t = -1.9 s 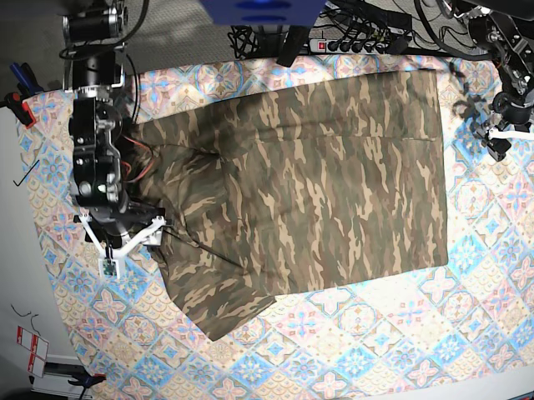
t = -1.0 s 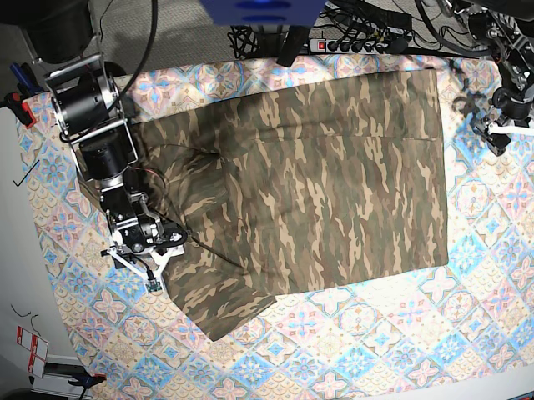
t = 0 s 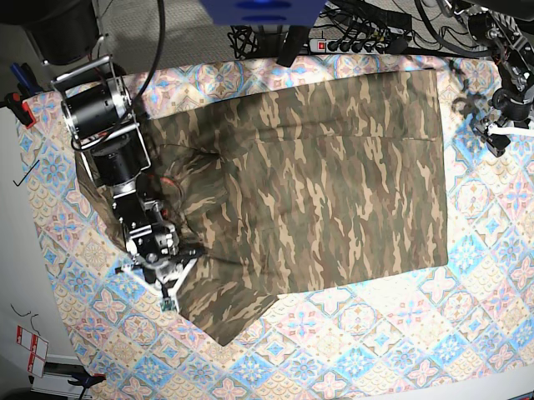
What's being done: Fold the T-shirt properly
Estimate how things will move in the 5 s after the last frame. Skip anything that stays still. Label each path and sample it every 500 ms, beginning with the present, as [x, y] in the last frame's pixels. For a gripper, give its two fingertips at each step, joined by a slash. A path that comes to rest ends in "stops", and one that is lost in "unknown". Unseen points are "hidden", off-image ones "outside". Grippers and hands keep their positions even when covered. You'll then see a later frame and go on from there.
camouflage T-shirt: [283, 190] [282, 189] [282, 188] [281, 188] [271, 188] stops
robot's left gripper: [510, 129]/[488, 148] [510, 129]/[488, 148] [510, 129]/[488, 148] [510, 129]/[488, 148] [510, 129]/[488, 148] [506, 127]/[484, 147] [413, 154]/[384, 166] [396, 143]/[364, 149] [403, 140]/[371, 144] stops
robot's right gripper: [166, 264]/[165, 265] [168, 257]/[167, 257] [188, 238]/[167, 241] [170, 232]/[143, 235] [143, 239]/[135, 240] [157, 243]/[144, 245] [145, 254]/[118, 254] [143, 230]/[117, 231] [145, 226]/[124, 227] [144, 217]/[123, 217] [132, 224]/[127, 225]

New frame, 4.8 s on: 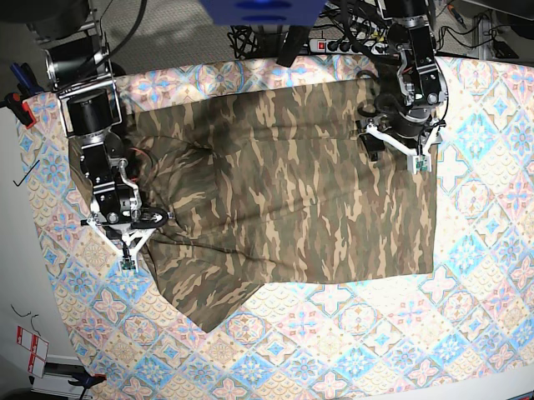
robot's left gripper: [405, 140]/[373, 144] [405, 139]/[373, 144] [405, 140]/[373, 144] [405, 140]/[373, 144] [405, 140]/[373, 144] [406, 140]/[374, 144] [406, 139]/[374, 144] [406, 140]/[374, 144] [406, 139]/[375, 144] [406, 140]/[374, 144] [475, 162]/[446, 174]
robot's right gripper: [137, 221]/[130, 221] [118, 234]/[117, 234] [124, 252]/[123, 252] [119, 227]/[118, 227] [120, 194]/[111, 194] [129, 239]/[103, 238] [133, 245]/[109, 245] [145, 235]/[120, 236] [139, 228]/[124, 228] [133, 229]/[131, 229] [134, 236]/[132, 236]

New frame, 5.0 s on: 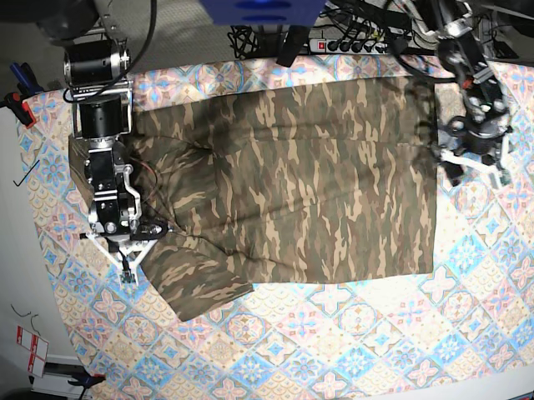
camouflage T-shirt: [266, 187] [266, 187] [266, 187] [266, 187] [266, 186] [263, 183] [260, 179] [258, 177] stops
robot's left gripper: [475, 162]/[446, 174] [476, 206]/[453, 222] [437, 212]/[412, 225] [426, 202]/[414, 208] [416, 198]/[415, 199] [417, 178]/[417, 178] [415, 148]/[414, 149] [445, 146]/[423, 152] [464, 192]/[442, 205] [448, 202]/[428, 215] [430, 210]/[417, 218]

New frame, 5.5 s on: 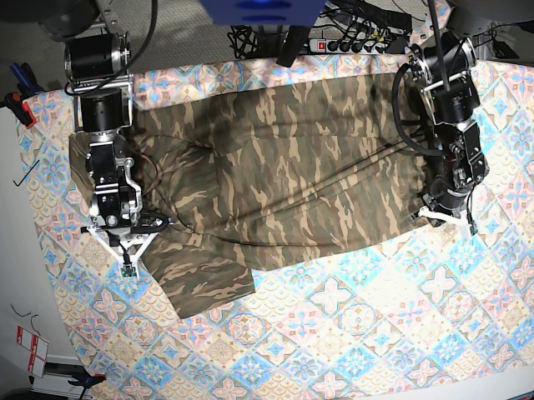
robot's left gripper: [428, 212]/[427, 213] [435, 230]/[434, 231] [438, 240]/[437, 240] [439, 240]/[437, 240] [440, 243]/[439, 244] [438, 231]/[436, 232] [447, 247]/[446, 248] [431, 238]/[430, 238] [423, 204]/[421, 204] [428, 202]/[426, 202] [437, 204]/[435, 204]
robot's right gripper: [135, 229]/[133, 229] [133, 257]/[132, 257] [139, 266]/[138, 267] [125, 290]/[124, 291] [123, 293]/[122, 294] [126, 293]/[125, 293] [122, 287]/[121, 288] [121, 286]/[120, 287] [126, 277]/[125, 277] [114, 277]/[113, 278] [114, 277]/[112, 277]

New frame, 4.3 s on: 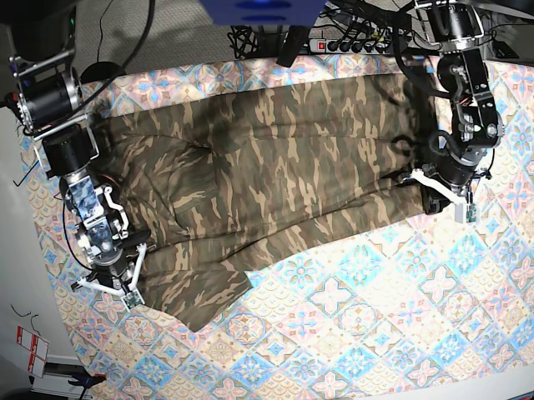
camouflage T-shirt: [249, 176] [249, 172] [250, 169] [249, 166] [247, 163] [246, 161] stops
robot's left gripper: [426, 202]/[424, 202] [433, 199]/[431, 199] [446, 197]/[444, 197] [443, 191]/[441, 191] [441, 176]/[439, 176] [436, 157]/[435, 157] stops
robot's right gripper: [119, 279]/[118, 279] [114, 277]/[112, 277] [110, 275]/[108, 276] [113, 265]/[112, 265] [108, 256]/[107, 256] [104, 234]/[103, 235] [102, 240]/[81, 245] [132, 235]/[93, 245] [149, 247]/[115, 262] [155, 239]/[129, 251] [140, 239]/[138, 240]

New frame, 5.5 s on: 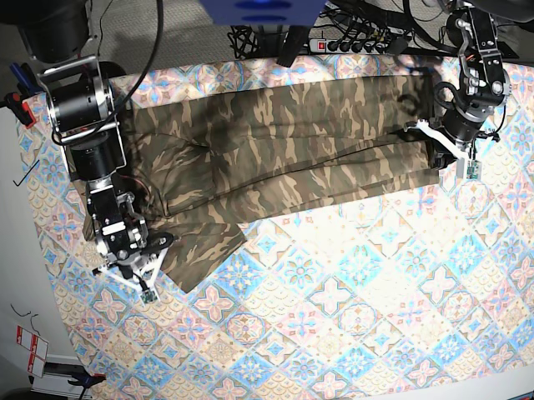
robot's right gripper: [142, 259]/[140, 260] [138, 246]/[122, 250] [132, 241]/[121, 244] [126, 231]/[125, 232] [130, 259]/[130, 259] [137, 246]/[117, 250] [142, 234]/[123, 237] [134, 227]/[131, 228] [134, 241]/[134, 241] [142, 240]/[123, 243] [135, 227]/[116, 230]

